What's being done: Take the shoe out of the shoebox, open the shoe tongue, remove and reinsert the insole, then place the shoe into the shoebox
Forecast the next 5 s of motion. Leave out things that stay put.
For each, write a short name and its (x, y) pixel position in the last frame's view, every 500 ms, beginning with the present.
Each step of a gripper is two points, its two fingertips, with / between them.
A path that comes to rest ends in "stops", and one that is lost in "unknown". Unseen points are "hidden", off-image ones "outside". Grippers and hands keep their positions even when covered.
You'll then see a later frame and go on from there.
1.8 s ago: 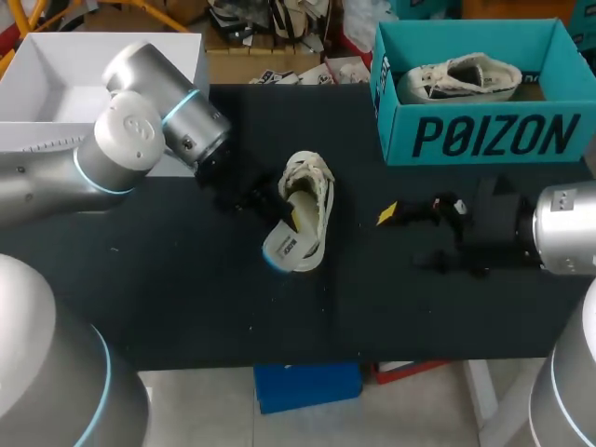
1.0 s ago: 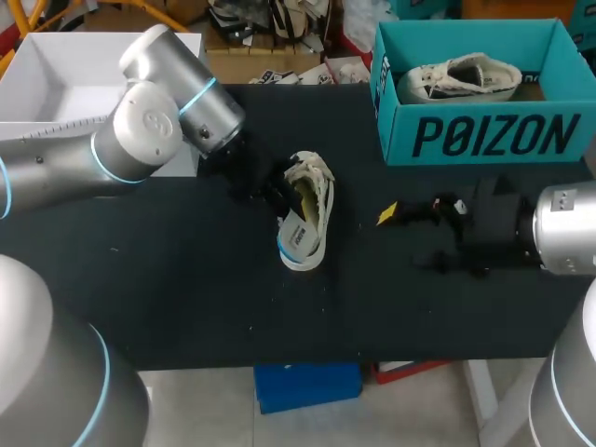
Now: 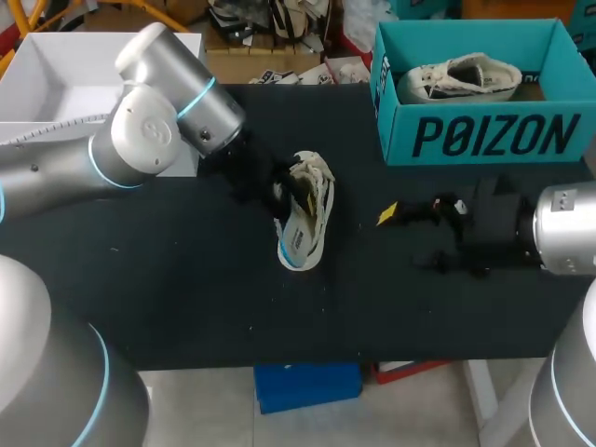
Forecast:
white insole with blue underside: (299, 227) (298, 227) (300, 225) (300, 223) (303, 217) (304, 214) (304, 217) (304, 219) (304, 219) (305, 217) (307, 215)
robot's left gripper: (312, 215)/(301, 221) (307, 223)/(293, 231) (297, 234)/(294, 236) (297, 233)/(294, 235) (301, 224)/(298, 226) (300, 223)/(298, 224) (300, 221)/(298, 223) (315, 213)/(295, 227) (308, 232)/(287, 244) (304, 234)/(300, 236) (302, 232)/(299, 234)

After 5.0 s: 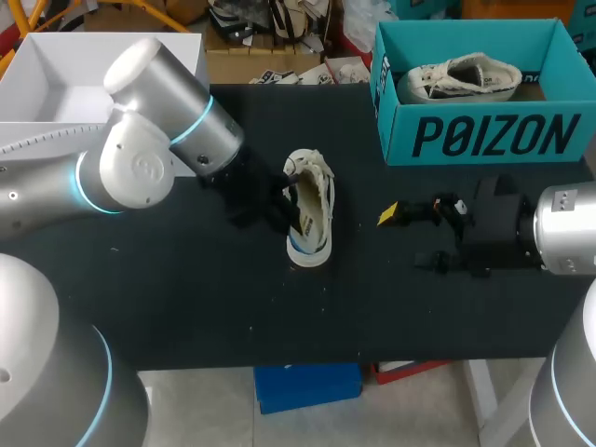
white insole with blue underside: (307, 215) (308, 213) (310, 214) (311, 219) (310, 224) (308, 227) (309, 228) (311, 228) (313, 229) (309, 229) (309, 235)
robot's left gripper: (302, 232)/(299, 234) (301, 226)/(298, 227) (308, 226)/(304, 228) (313, 232)/(310, 235) (314, 247)/(310, 250) (316, 217)/(287, 239) (314, 219)/(295, 234) (308, 221)/(307, 222) (310, 227)/(309, 228) (301, 226)/(300, 227) (299, 235)/(299, 236)
robot's right gripper: (382, 221)/(409, 257) (382, 221)/(409, 257) (382, 221)/(409, 257) (382, 221)/(409, 257) (382, 221)/(409, 257) (382, 221)/(409, 257) (382, 221)/(409, 257) (382, 221)/(409, 257) (382, 221)/(409, 257) (392, 226)/(418, 262) (395, 216)/(419, 251)

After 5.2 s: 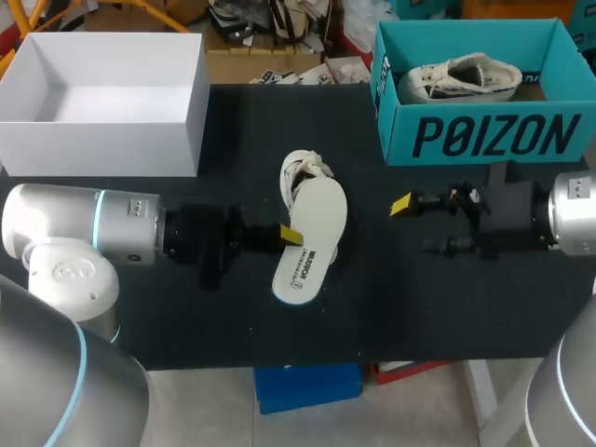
white insole with blue underside: (310, 239) (321, 249) (334, 234) (343, 228) (345, 229) (348, 229) (349, 229) (349, 231) (342, 234) (317, 240) (297, 249)
robot's left gripper: (302, 241)/(301, 242) (310, 253)/(310, 254) (323, 239)/(323, 240) (332, 234)/(332, 235) (336, 230)/(336, 235) (317, 207)/(319, 232) (330, 215)/(331, 227) (342, 216)/(343, 223) (344, 227)/(344, 229) (310, 228)/(309, 230) (288, 240)/(287, 242)
robot's right gripper: (394, 212)/(417, 243) (381, 202)/(402, 231) (365, 198)/(383, 226) (356, 210)/(364, 223) (356, 224)/(357, 225) (356, 224)/(357, 225) (357, 224)/(358, 225) (357, 224)/(358, 226) (357, 225)/(363, 234) (376, 219)/(401, 250) (414, 230)/(444, 264)

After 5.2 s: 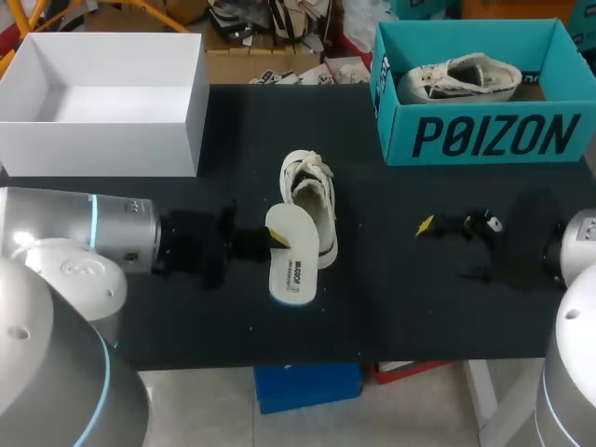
white insole with blue underside: (293, 252) (302, 240) (311, 240) (321, 239) (322, 238) (318, 235) (313, 232) (315, 237) (319, 245) (318, 239) (318, 232)
robot's left gripper: (288, 245)/(287, 247) (297, 233)/(296, 236) (316, 237)/(315, 239) (319, 235)/(318, 237) (318, 230)/(317, 231) (300, 234)/(298, 236) (303, 224)/(301, 226) (311, 231)/(309, 233) (315, 240)/(313, 242) (313, 233)/(311, 235) (317, 225)/(316, 227)
robot's right gripper: (422, 231)/(454, 265) (416, 230)/(449, 265) (408, 230)/(441, 264) (417, 231)/(449, 265) (433, 233)/(465, 267) (437, 230)/(470, 265) stops

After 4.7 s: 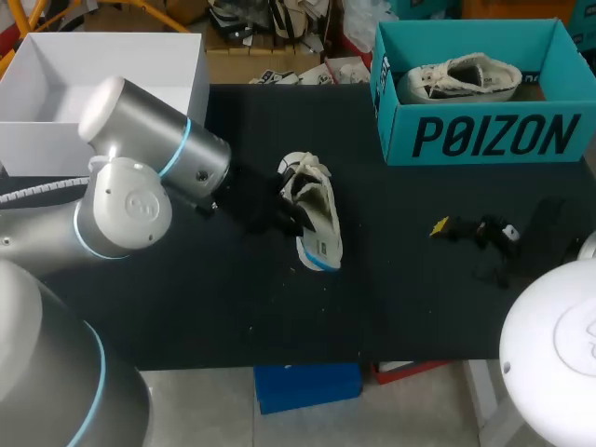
white insole with blue underside: (318, 237) (319, 229) (317, 226) (315, 223) (315, 226) (316, 229) (316, 227) (315, 223) stops
robot's left gripper: (314, 230)/(313, 232) (317, 224)/(315, 225) (312, 220)/(311, 222) (311, 214)/(309, 215) (320, 214)/(309, 225) (316, 230)/(314, 232) (313, 229)/(311, 230) (314, 221)/(313, 223) (311, 216)/(310, 218) (323, 217)/(313, 227) (320, 230)/(317, 232)

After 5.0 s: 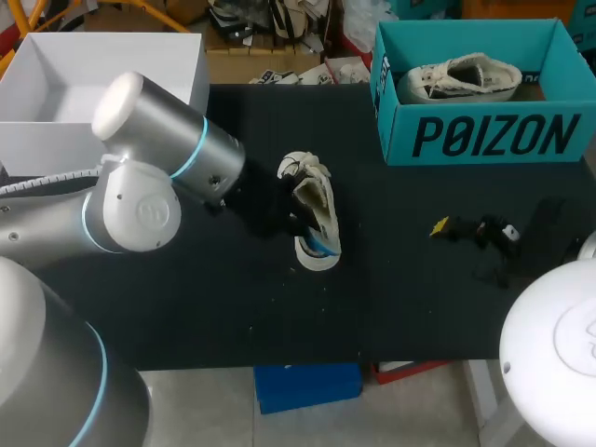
robot's left gripper: (320, 230)/(317, 232) (316, 230)/(314, 232) (314, 223)/(312, 225) (313, 217)/(310, 219) (325, 213)/(313, 225) (325, 215)/(307, 232) (322, 222)/(319, 224) (323, 228)/(320, 230) (326, 220)/(323, 222) (328, 220)/(326, 222) (338, 233)/(332, 238)

